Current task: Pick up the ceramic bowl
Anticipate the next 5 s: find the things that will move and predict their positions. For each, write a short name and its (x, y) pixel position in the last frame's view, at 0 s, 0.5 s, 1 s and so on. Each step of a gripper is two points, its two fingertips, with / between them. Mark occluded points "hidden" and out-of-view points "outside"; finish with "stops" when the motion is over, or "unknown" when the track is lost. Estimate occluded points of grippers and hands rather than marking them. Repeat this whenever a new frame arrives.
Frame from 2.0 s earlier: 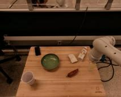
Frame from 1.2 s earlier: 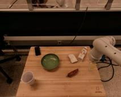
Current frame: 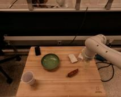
robot's right gripper: (84, 70)/(81, 57) (81, 69)/(78, 56) (78, 68)/(73, 56) (74, 68)/(69, 56) (73, 68)/(66, 56) (71, 67)/(64, 57) (69, 68)/(62, 57) (68, 68)/(60, 58) (65, 68)/(57, 58) (64, 68)/(55, 59) (63, 68)/(54, 60)

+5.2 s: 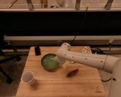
green ceramic bowl: (50, 62) (50, 62) (50, 62) (50, 62) (50, 62) (50, 62) (50, 62) (50, 62) (50, 62) (49, 61) (49, 60)
robot's right gripper: (63, 68)/(54, 60) (63, 69)/(54, 61) (63, 69)/(54, 61) (62, 69)/(53, 61) (62, 68)/(53, 62) (62, 68)/(52, 62) (62, 68)/(52, 62) (61, 68)/(52, 61) (60, 67)/(52, 62) (58, 66)/(54, 63) (57, 63)/(56, 63)

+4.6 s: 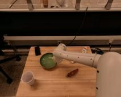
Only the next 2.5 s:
green ceramic bowl: (49, 61) (49, 59) (49, 58) (49, 57) (49, 56) (48, 56)
robot's right gripper: (58, 65)/(55, 63) (57, 63)/(56, 63) (56, 62)/(55, 62) (56, 61)/(55, 60) (56, 60)/(55, 59) (56, 59)/(55, 58)

